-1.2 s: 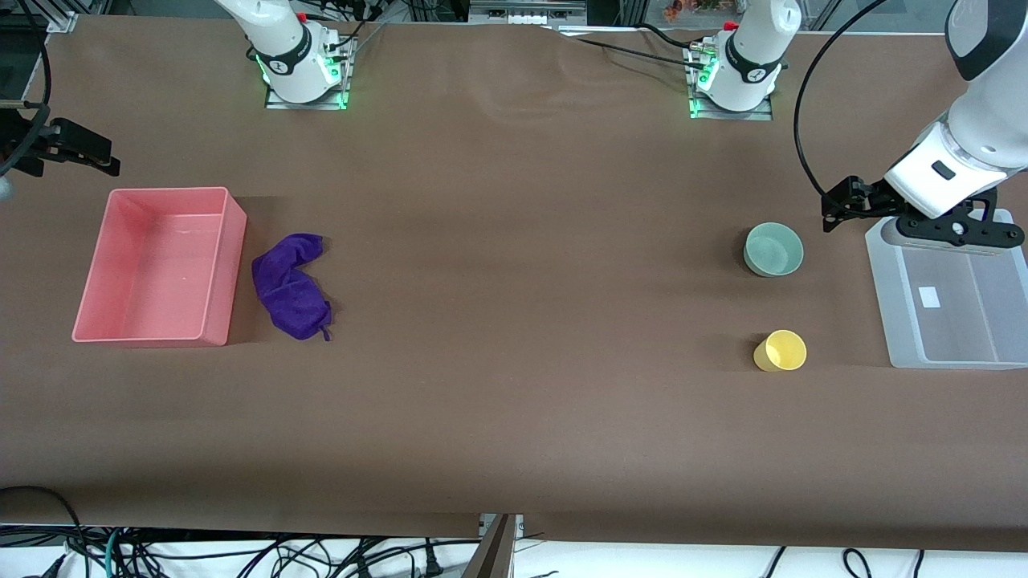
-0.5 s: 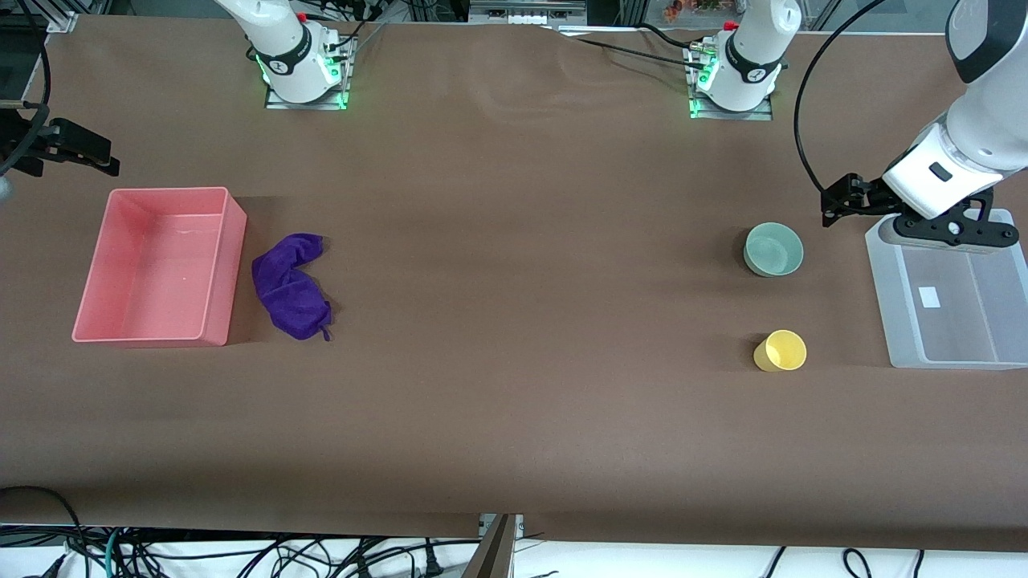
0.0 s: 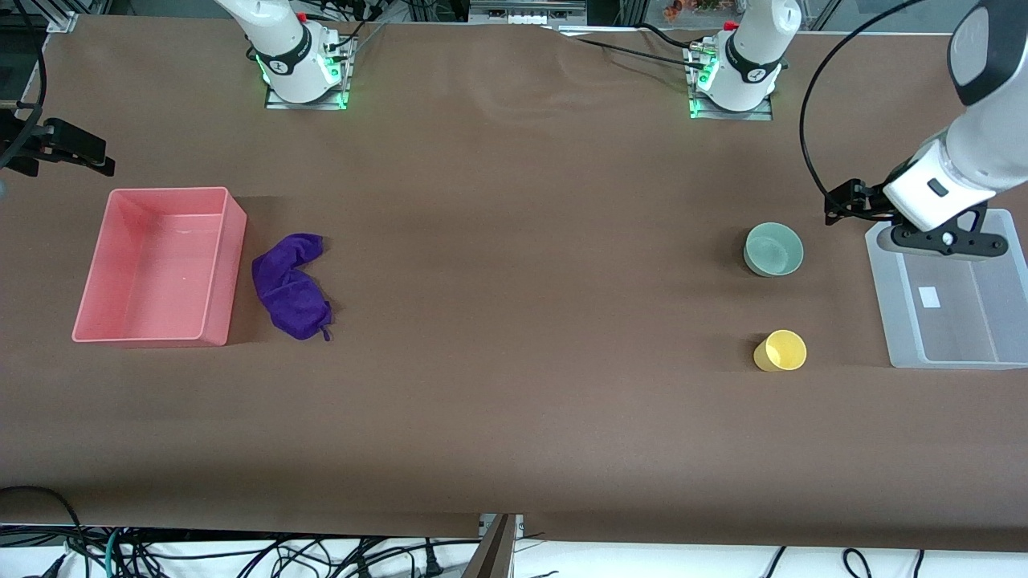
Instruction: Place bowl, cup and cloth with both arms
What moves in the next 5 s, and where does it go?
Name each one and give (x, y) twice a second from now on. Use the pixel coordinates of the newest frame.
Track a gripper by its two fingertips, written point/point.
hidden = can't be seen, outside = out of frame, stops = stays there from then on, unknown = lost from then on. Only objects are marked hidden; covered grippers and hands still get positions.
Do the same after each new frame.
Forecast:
green bowl: (773, 249) (773, 249) (773, 249) (773, 249) (773, 252) (837, 249) (896, 253) (946, 260) (927, 277) stops
purple cloth: (291, 286) (291, 286) (291, 286) (291, 286) (291, 286) (292, 287) (282, 290) (270, 292) (168, 237) (121, 222) (150, 234)
robot's left gripper: (829, 219)/(889, 226) (802, 243)/(850, 258) (774, 244)/(811, 267) (779, 263)/(796, 280) (786, 272)/(787, 273) (850, 272)/(851, 273) (976, 271)/(978, 272) (965, 281)/(967, 283) (946, 296)/(955, 306) (980, 280)/(1022, 313) (833, 317)/(876, 332)
robot's right gripper: (40, 169)/(109, 169) (43, 175)/(111, 175) (98, 231)/(157, 231) (201, 298)/(248, 294) (249, 298)/(290, 294) (267, 296)/(299, 293) (287, 297)/(293, 296) (262, 288)/(267, 287) (148, 232)/(154, 231) (105, 221)/(111, 219) (138, 235)/(147, 233)

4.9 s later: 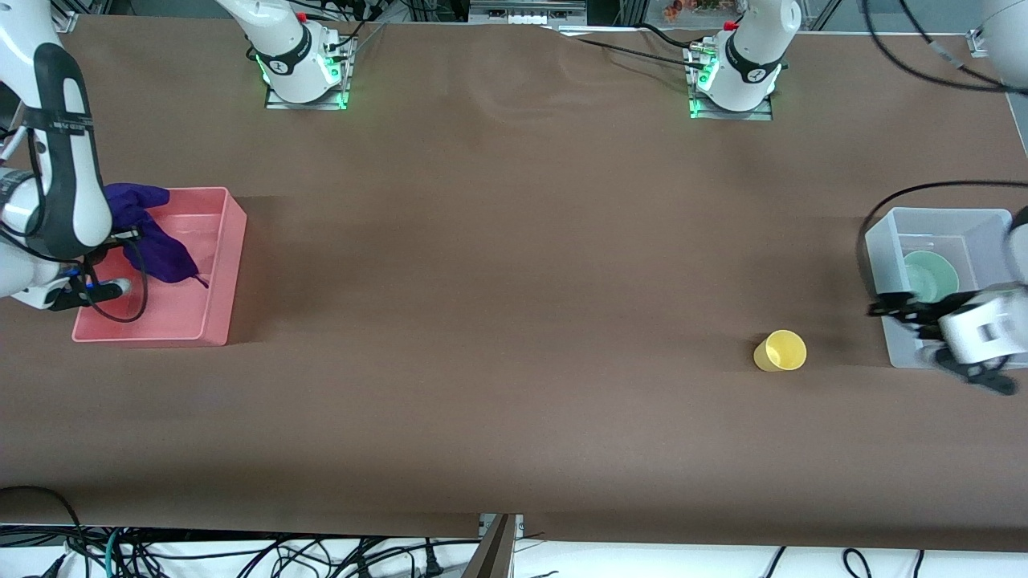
yellow cup: (781, 350) (782, 348) (783, 347) (802, 335) (873, 296) (939, 272) (953, 271) (939, 280) stops
purple cloth: (148, 233) (158, 239) (168, 245) (175, 249) stops
robot's left gripper: (866, 311)/(910, 330) (792, 345)/(833, 355) (784, 346)/(810, 353) (804, 346)/(805, 346) (882, 303)/(884, 304) (979, 269)/(980, 270) (965, 280)/(966, 281) (964, 275)/(992, 292) (947, 262)/(996, 291) (850, 236)/(906, 257) (830, 223)/(893, 240)
robot's right gripper: (135, 233)/(140, 232) (114, 242)/(147, 236) (117, 215)/(173, 208) (59, 182)/(128, 175) (43, 176)/(111, 170) stops

